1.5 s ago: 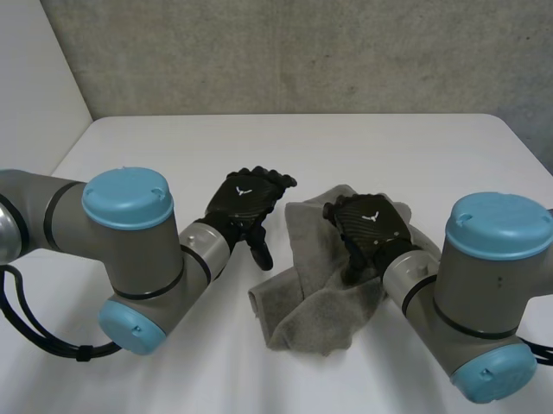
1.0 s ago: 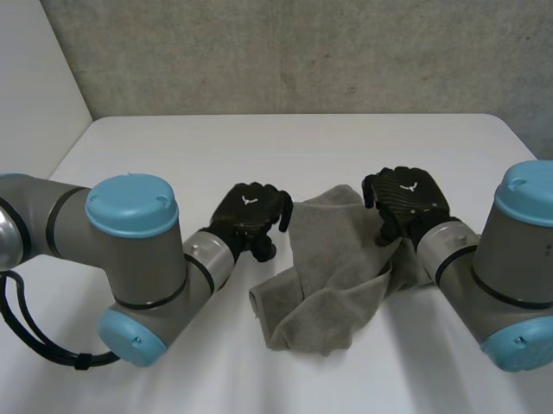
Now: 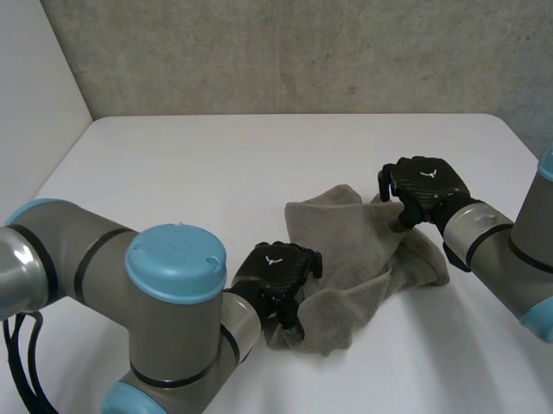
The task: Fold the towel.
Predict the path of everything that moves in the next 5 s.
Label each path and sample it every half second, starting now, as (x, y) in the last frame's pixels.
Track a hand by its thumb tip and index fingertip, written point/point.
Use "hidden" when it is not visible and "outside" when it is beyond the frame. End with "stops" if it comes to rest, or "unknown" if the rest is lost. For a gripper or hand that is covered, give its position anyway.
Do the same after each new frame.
gray towel: (340, 269) (340, 265) (339, 261) (337, 245) (319, 209) (284, 219) (278, 233) (277, 238) (275, 237) (259, 200) (243, 163)
left robot hand: (296, 337)/(317, 276) (287, 324)/(305, 273) (278, 310)/(293, 269) (269, 271)/(283, 239) (251, 205)/(264, 178) (234, 281)/(253, 247) (209, 263)/(239, 205) (205, 254)/(232, 213) (198, 251)/(217, 226) (148, 172)/(163, 143) (98, 93)/(109, 61)
right robot hand: (397, 228)/(385, 199) (387, 252)/(373, 223) (378, 275)/(362, 248) (372, 253)/(357, 229) (385, 181)/(367, 157) (379, 262)/(352, 231) (376, 277)/(351, 246) (375, 284)/(351, 253) (376, 280)/(353, 250) (375, 210)/(353, 180) (375, 140)/(354, 110)

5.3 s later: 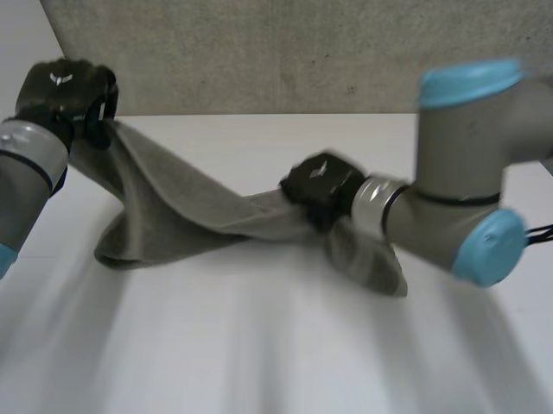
gray towel: (230, 215) (243, 239) (245, 245) (243, 247) (233, 229) (249, 222) (270, 168) (258, 116) (270, 188) (273, 216) (276, 187)
left robot hand: (102, 145)/(108, 122) (89, 177)/(94, 155) (86, 185)/(91, 163) (88, 188)/(93, 165) (78, 174)/(84, 150) (84, 190)/(94, 167) (105, 233)/(118, 211) outside (111, 216)/(129, 181) (85, 215)/(105, 180) (120, 183)/(137, 152)
right robot hand: (317, 226)/(292, 201) (352, 231)/(321, 189) (365, 273)/(333, 233) (355, 287)/(327, 257) (364, 224)/(342, 199) (404, 187)/(384, 166) (452, 204)/(428, 187) outside (448, 200)/(420, 170) (494, 197)/(464, 167) (454, 180)/(432, 155)

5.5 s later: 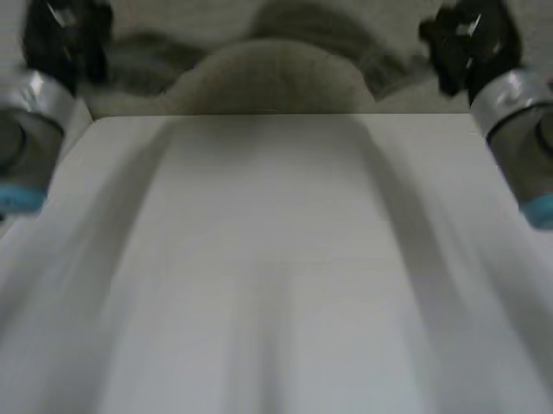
gray towel: (261, 62) (279, 157) (288, 200) (291, 209) (293, 216) (287, 216) (281, 216) (327, 223) (302, 217) (289, 229) (301, 232)
left robot hand: (95, 81)/(105, 46) (98, 194)/(115, 160) (114, 225)/(133, 194) (141, 201)/(157, 175) (159, 186)/(174, 159) (146, 208)/(164, 151) (132, 229)/(153, 143) (128, 233)/(147, 146) (123, 228)/(141, 139) (125, 231)/(143, 143) (133, 235)/(153, 147)
right robot hand: (448, 90)/(430, 54) (477, 177)/(452, 142) (477, 207)/(452, 174) (457, 199)/(439, 169) (440, 198)/(427, 170) (437, 223)/(422, 197) (434, 249)/(417, 224) (509, 224)/(496, 197) (286, 173)/(261, 144) (315, 222)/(278, 166) (371, 248)/(345, 207)

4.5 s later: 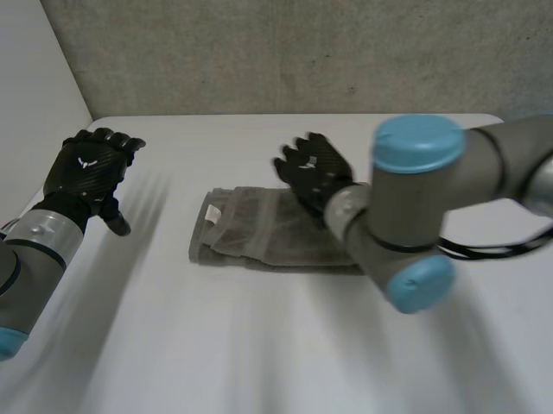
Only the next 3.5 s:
gray towel: (289, 229) (301, 232) (315, 237) (314, 243) (309, 242) (309, 242) (295, 244) (285, 249)
left robot hand: (125, 231)/(143, 143) (133, 235)/(153, 147) (141, 233)/(163, 144) (177, 205)/(197, 109) (224, 213)/(242, 116) (232, 235)/(252, 142) (204, 215)/(216, 118) (193, 202)/(199, 102)
right robot hand: (315, 222)/(278, 166) (371, 248)/(345, 207) (407, 246)/(389, 217) (340, 231)/(310, 176) (335, 245)/(302, 187) (331, 244)/(306, 203) (276, 265)/(251, 232) (269, 269)/(234, 225)

